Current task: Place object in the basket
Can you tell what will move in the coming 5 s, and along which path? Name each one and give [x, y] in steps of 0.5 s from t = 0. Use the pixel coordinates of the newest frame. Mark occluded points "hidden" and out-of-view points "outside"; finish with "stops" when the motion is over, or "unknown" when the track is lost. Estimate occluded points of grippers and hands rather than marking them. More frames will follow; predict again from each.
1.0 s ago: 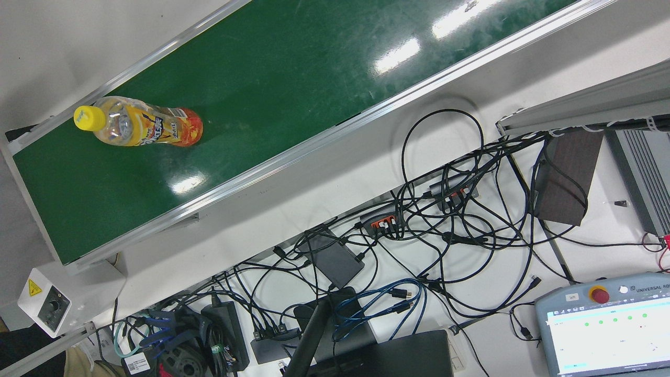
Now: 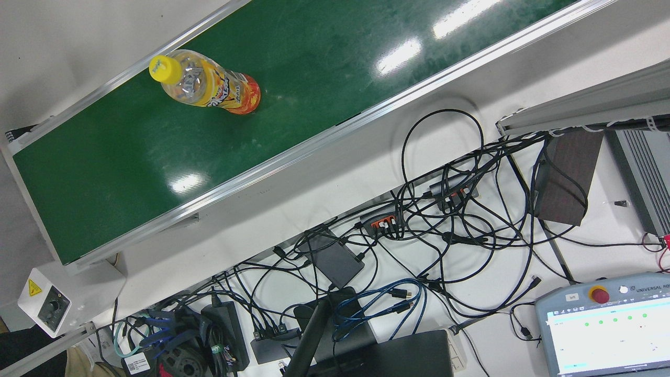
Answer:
iced tea bottle with yellow cap: [206, 84] [246, 62] [286, 40] [328, 22] [374, 12] [400, 6] hidden hidden hidden hidden hidden

